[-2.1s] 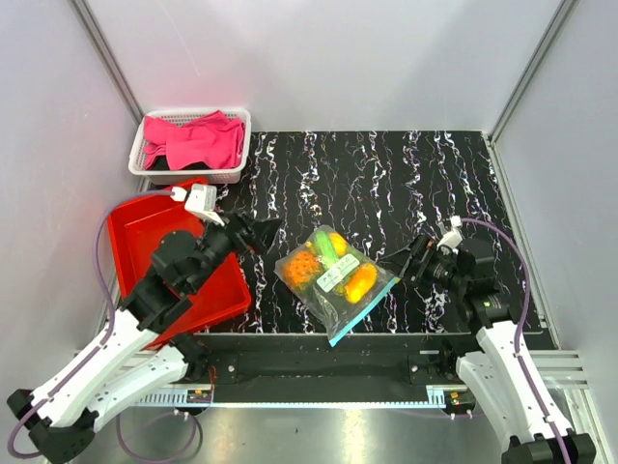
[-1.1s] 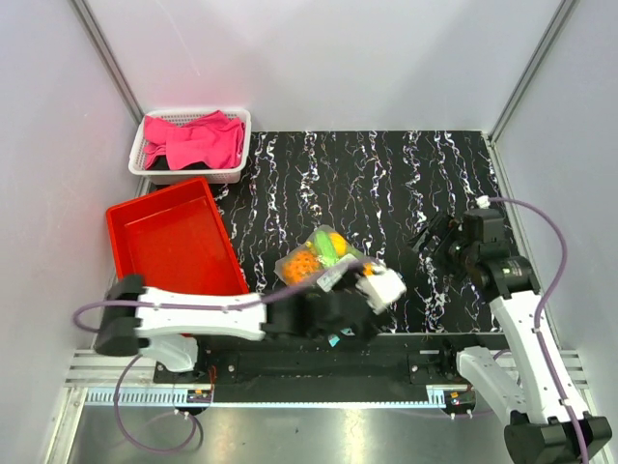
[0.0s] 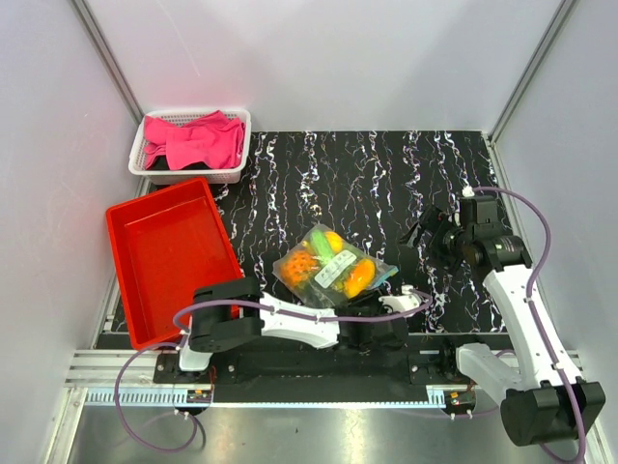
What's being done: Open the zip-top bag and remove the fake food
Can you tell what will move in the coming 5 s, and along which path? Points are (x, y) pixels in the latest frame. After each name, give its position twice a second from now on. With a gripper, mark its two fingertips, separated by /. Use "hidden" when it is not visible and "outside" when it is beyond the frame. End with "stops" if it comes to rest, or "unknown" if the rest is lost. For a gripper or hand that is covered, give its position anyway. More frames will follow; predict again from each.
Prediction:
clear zip-top bag: (331, 273) (330, 273) (330, 271) (330, 272) (330, 272) (330, 271) (329, 275) (321, 275) (314, 267) stops
orange-yellow toy mango: (358, 277) (358, 277) (358, 277) (359, 277) (359, 275) (358, 269) (353, 268) (343, 259) (333, 255) stops
yellow toy banana: (324, 267) (324, 267) (324, 267) (324, 267) (324, 267) (324, 266) hidden (330, 282) (321, 279) (319, 282) (321, 284)
green toy grapes: hidden hidden hidden hidden hidden hidden hidden (307, 288) (296, 279) stops
orange toy pineapple: (298, 268) (298, 268) (298, 268) (298, 268) (297, 268) (294, 270) hidden (292, 303) (286, 294) stops
robot's left gripper: (364, 292)/(369, 298) (369, 294)/(369, 294) (354, 295)/(356, 297) (361, 291)/(376, 316) (359, 290)/(362, 294) (362, 285)/(362, 285) (345, 263)/(345, 263) (332, 252)/(332, 252) (320, 244)/(320, 244) stops
robot's right gripper: (399, 243)/(425, 260) (391, 253)/(416, 270) (380, 264)/(401, 280) (402, 253)/(426, 273) (400, 254)/(424, 273) (392, 254)/(414, 271) (386, 242)/(404, 260) (385, 221)/(401, 227) (372, 235)/(379, 227) (359, 241)/(364, 229) (352, 246)/(354, 237)

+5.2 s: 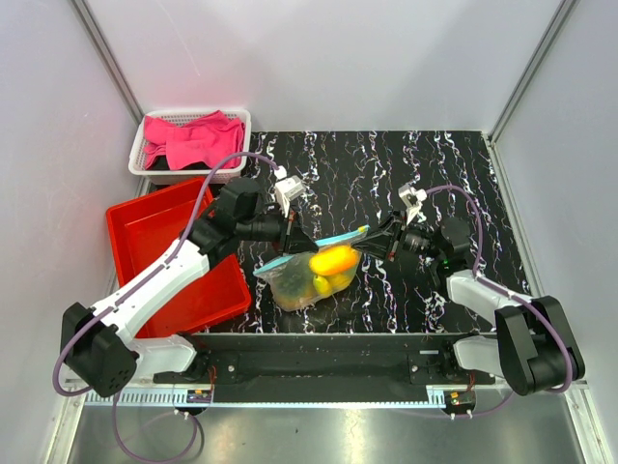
clear zip-top bag: (311, 268) (312, 271) (315, 274) (314, 274) (314, 275) (314, 276) (314, 278) (312, 280) stops
orange-yellow toy mango: (333, 260) (336, 265) (338, 269) (338, 269) (338, 271) (339, 271) (340, 272) (338, 275) (335, 276) (336, 279) (335, 283)
yellow toy banana: (322, 285) (324, 288) (325, 290) (325, 290) (326, 291) (327, 292) (328, 293) (324, 295) (321, 297) (320, 300) (317, 302)
green toy grapes: (294, 279) (296, 285) (299, 288) (299, 288) (299, 288) (300, 288) (301, 288) (299, 290) stops
robot's left gripper: (318, 247)/(318, 247) (328, 250)/(337, 263) (346, 251)/(346, 251) (347, 253)/(347, 253) (357, 235)/(365, 243) (366, 241)/(368, 242) (361, 242)/(361, 242) (350, 247)/(351, 247) (351, 252)/(352, 252) (351, 255)/(352, 255) (350, 258)/(350, 258)
robot's right gripper: (352, 244)/(353, 240) (355, 248)/(355, 248) (355, 253)/(356, 252) stops

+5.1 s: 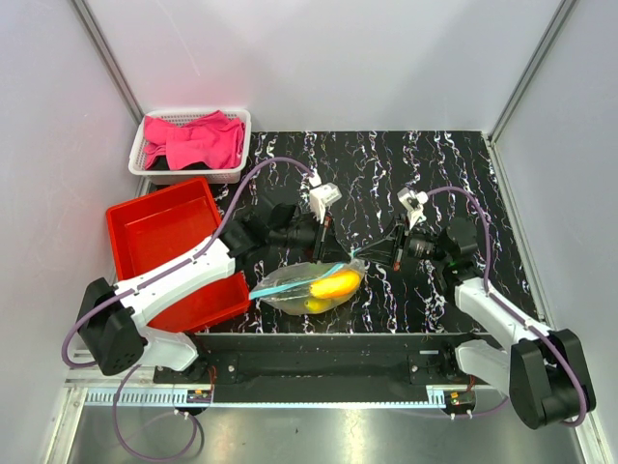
clear zip-top bag: (310, 285) (315, 281) (318, 278) (319, 275) (318, 275) (315, 273) (312, 272) (322, 276) (327, 279) stops
orange-yellow toy mango: (335, 284) (337, 280) (338, 278) (338, 274) (337, 274) (335, 269) (334, 264) (339, 266) (346, 267) stops
yellow toy banana: (317, 303) (318, 300) (319, 299) (320, 297) (320, 297) (321, 294) (323, 292) (335, 296) (341, 298) stops
green toy grapes: (295, 292) (298, 288) (302, 286) (303, 284) (303, 285) (303, 282) (303, 280) (313, 283) (321, 284) stops
orange toy pineapple: (297, 304) (296, 304) (295, 304) (295, 305) (297, 305) (300, 303) (304, 302) (315, 316) stops
robot's left gripper: (349, 258)/(350, 258) (313, 262)/(314, 262) (277, 281)/(278, 281) (258, 296)/(270, 300) (282, 252)/(300, 262) (299, 248)/(316, 255) (318, 252)/(318, 252) (323, 250)/(323, 250) (335, 253)/(335, 253) (341, 254)/(341, 254) (340, 254)/(342, 255)
robot's right gripper: (355, 253)/(355, 253) (362, 241)/(362, 241) (360, 236)/(360, 236) (359, 231)/(359, 231) (352, 234)/(352, 234) (347, 234)/(347, 234) (342, 219)/(342, 218) (349, 213)/(368, 220) (353, 221)/(373, 233) (347, 232)/(362, 240) (351, 238)/(351, 238)

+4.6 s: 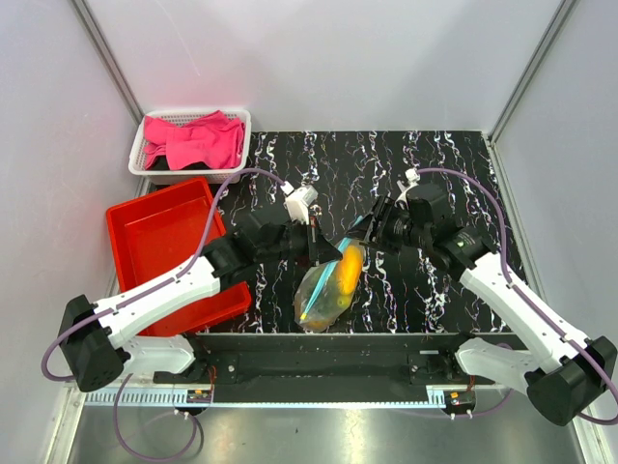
clear zip-top bag: (329, 281) (328, 281) (325, 281) (323, 280) (323, 280) (323, 280) (323, 279) (332, 279) (346, 283) (341, 288) (333, 286)
yellow toy banana: (344, 300) (343, 300) (339, 301) (337, 299) (338, 299) (336, 298) (335, 298) (348, 297) (371, 297) (368, 294) (357, 291)
green toy grapes: (323, 284) (323, 283) (321, 281) (319, 276) (321, 274) (322, 272) (323, 272) (330, 276) (339, 285) (332, 284) (322, 283)
orange toy pineapple: (316, 320) (315, 320) (314, 321) (309, 320) (305, 318) (304, 316) (303, 315) (324, 318) (361, 323) (364, 321) (354, 318)
robot's left gripper: (341, 254)/(341, 254) (339, 254)/(343, 254) (328, 252)/(340, 254) (322, 248)/(322, 248) (326, 245)/(326, 245) (325, 242)/(325, 242) (327, 244)/(327, 244) (334, 236)/(334, 236) (320, 251)/(320, 251) (315, 246)/(325, 247) (317, 260)/(322, 260)
robot's right gripper: (347, 234)/(360, 240) (351, 238)/(351, 238) (345, 241)/(345, 241) (353, 246)/(353, 246) (339, 251)/(356, 253) (338, 268)/(356, 273) (336, 273)/(342, 276) (362, 263)/(362, 263) (360, 268)/(360, 268) (342, 269)/(342, 269) (331, 257)/(331, 257)

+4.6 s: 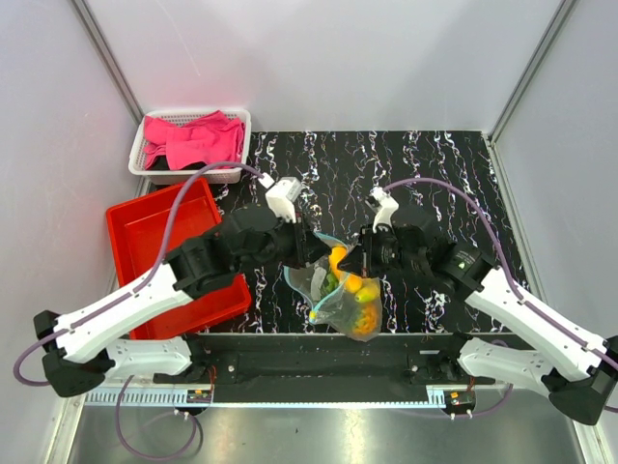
clear zip-top bag: (339, 289) (332, 286) (325, 282) (326, 281) (327, 278) (330, 277) stops
orange-yellow toy mango: (345, 269) (336, 266) (328, 264) (329, 263) (331, 261) (326, 252) (271, 244) (217, 281) (223, 278) stops
yellow toy banana: (366, 293) (355, 290) (344, 287) (346, 288) (347, 289) (351, 287) stops
green toy grapes: (329, 283) (319, 283) (310, 283) (312, 281) (314, 280) (324, 277) (328, 267) (329, 266) (329, 267) stops
orange toy pineapple: (363, 320) (352, 317) (341, 314) (342, 314) (342, 314) (344, 314) (347, 316) stops
robot's left gripper: (327, 247)/(329, 248) (309, 259)/(319, 258) (305, 262)/(325, 257) (309, 262)/(333, 253) (321, 257)/(336, 252) (319, 247)/(333, 247) (252, 226)/(269, 225) (196, 278)/(213, 271) (200, 281)/(224, 266) (222, 275)/(251, 260) (280, 251)/(305, 254)
robot's right gripper: (340, 266)/(340, 266) (329, 256)/(329, 256) (328, 253)/(328, 253) (328, 253)/(328, 253) (329, 255)/(329, 255) (341, 250)/(341, 250) (343, 253)/(343, 253) (344, 253)/(344, 253) (343, 255)/(343, 255) (341, 257)/(341, 257) (337, 257)/(337, 257)

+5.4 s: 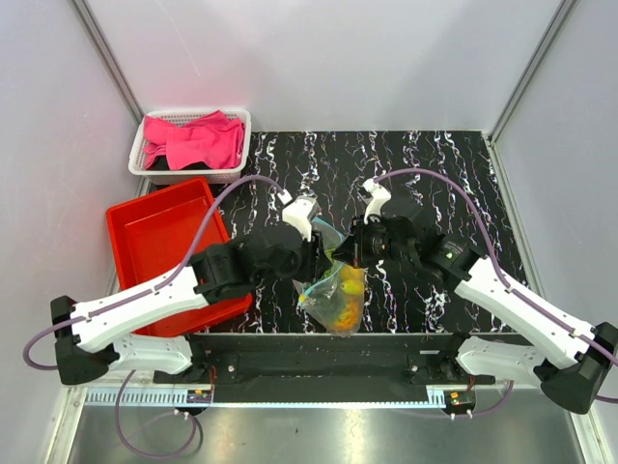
yellow toy banana: (351, 287) (350, 287) (351, 289) (352, 291) (355, 292) (356, 291) (356, 288) (348, 279) (333, 265) (320, 252) (288, 236)
green toy grapes: (324, 270) (321, 274) (321, 280) (323, 288) (326, 292) (329, 289) (331, 286) (325, 283) (319, 277) (320, 268) (320, 260)
robot's left gripper: (318, 259)/(329, 262) (333, 262)/(336, 263) (345, 278)/(350, 280) (338, 283)/(352, 286) (349, 288)/(357, 290) (349, 295)/(360, 297) (352, 297)/(359, 298) (339, 293)/(341, 294) (336, 279)/(338, 280) (323, 273)/(325, 274) (273, 250)/(275, 251)
robot's right gripper: (334, 255)/(334, 255) (333, 255)/(333, 255) (336, 260)/(336, 260) (337, 265)/(337, 265) (341, 270)/(341, 270) (347, 264)/(347, 264) (346, 265)/(346, 265) (347, 265)/(347, 265) (347, 267)/(347, 267) (350, 263)/(350, 263) (352, 260)/(352, 260)

